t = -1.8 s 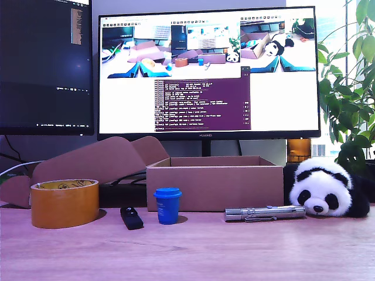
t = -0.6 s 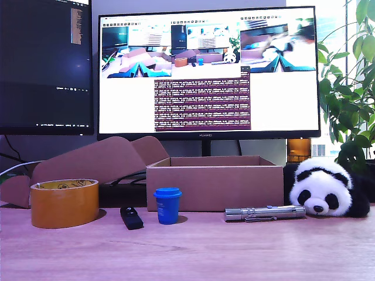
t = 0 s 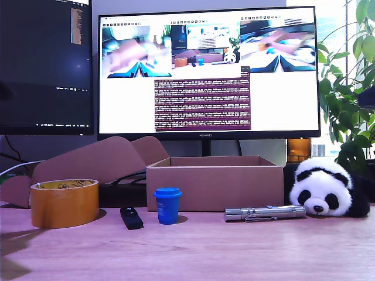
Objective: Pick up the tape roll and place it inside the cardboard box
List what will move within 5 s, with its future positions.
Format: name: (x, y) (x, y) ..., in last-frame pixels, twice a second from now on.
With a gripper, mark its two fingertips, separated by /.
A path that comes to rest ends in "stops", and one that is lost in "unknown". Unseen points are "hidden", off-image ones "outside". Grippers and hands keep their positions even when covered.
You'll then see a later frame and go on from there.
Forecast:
orange-brown tape roll: (65, 203) (65, 203) (65, 203) (65, 203) (65, 203) (52, 205) (43, 182) (93, 106) (163, 67) (209, 76) (221, 111)
left gripper: outside outside outside (53, 180)/(60, 169) (53, 208)/(61, 195) (48, 216)/(52, 209) (35, 191)/(38, 186) (91, 104)/(93, 101) (173, 65)/(173, 62) (224, 74)/(223, 71) (236, 109)/(234, 106)
right gripper: (359, 102)/(358, 98) (340, 95)/(338, 90) (341, 98)/(339, 93) (342, 102)/(340, 97) (344, 105)/(342, 99) (344, 106)/(342, 101) (344, 107)/(342, 101) (344, 107)/(342, 101) (344, 108)/(343, 103) (346, 110)/(344, 105) (347, 111)/(345, 106)

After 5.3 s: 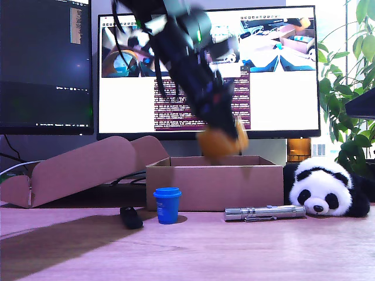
orange-brown tape roll: (223, 139) (220, 164) hidden hidden hidden hidden hidden hidden hidden hidden hidden
left gripper: (236, 139)/(234, 135) (234, 168)/(233, 164) (236, 173)/(231, 165) (232, 160)/(229, 156) (227, 108)/(226, 105) (210, 83)/(210, 80) (183, 74)/(185, 72) (136, 89)/(138, 86) (53, 77)/(55, 74) outside outside
right gripper: (347, 111)/(345, 106) (347, 111)/(345, 106) (352, 114)/(350, 109) (355, 115)/(353, 110) (359, 116)/(357, 111) (367, 117)/(365, 112) outside outside outside outside outside

